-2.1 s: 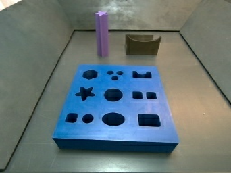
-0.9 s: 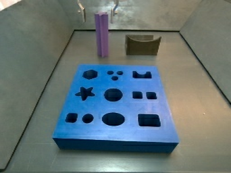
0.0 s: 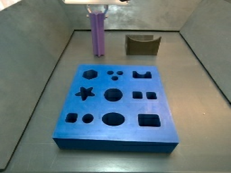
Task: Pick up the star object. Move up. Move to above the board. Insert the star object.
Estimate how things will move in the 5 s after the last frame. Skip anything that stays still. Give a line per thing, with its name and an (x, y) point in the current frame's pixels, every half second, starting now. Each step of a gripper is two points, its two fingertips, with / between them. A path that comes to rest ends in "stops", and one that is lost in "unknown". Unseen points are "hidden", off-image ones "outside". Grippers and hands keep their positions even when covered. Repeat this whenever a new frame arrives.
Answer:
purple star peg: (98, 34) (99, 34) (98, 26) (98, 17) (99, 7) (99, 3) (100, 4) (101, 5) (101, 8) (97, 14) (95, 21)
gripper: (104, 26)/(94, 26) (105, 27)/(94, 27) (104, 20)/(94, 20) (105, 6)/(93, 6) outside outside outside outside outside outside (107, 3)/(87, 1)

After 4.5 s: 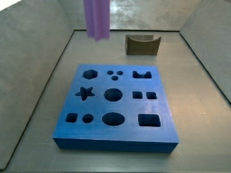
purple star peg: (97, 14) (95, 21) (92, 28) (92, 29) (92, 29) (83, 39) (78, 48) (77, 55) (76, 62) (80, 60) (80, 61)
gripper: outside (107, 3)/(87, 1) (107, 4)/(86, 2) (106, 5)/(86, 3) (106, 5)/(86, 3) (92, 29)/(74, 26) (91, 40)/(74, 37) (91, 45)/(73, 44) (88, 53)/(71, 51) (92, 50)/(75, 49) (91, 51)/(74, 51)

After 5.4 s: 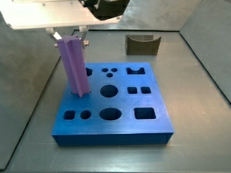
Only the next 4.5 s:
purple star peg: (75, 65) (80, 61) (75, 64) (75, 64) (73, 67) (73, 67) (71, 69) (70, 71) (67, 70) (66, 68)
blue board with shaped holes: (112, 101) (116, 96) (113, 98) (113, 100) (112, 105) (111, 106) (109, 111) (107, 112) (99, 107) (97, 105)
gripper: (85, 58)/(69, 59) (90, 55)/(74, 56) (86, 57)/(70, 58) (85, 58)/(69, 59) (85, 61)/(69, 61) (85, 61)/(69, 61) (83, 64)/(68, 63) (82, 67)/(68, 64) (79, 69)/(66, 66) (77, 66)/(65, 63)

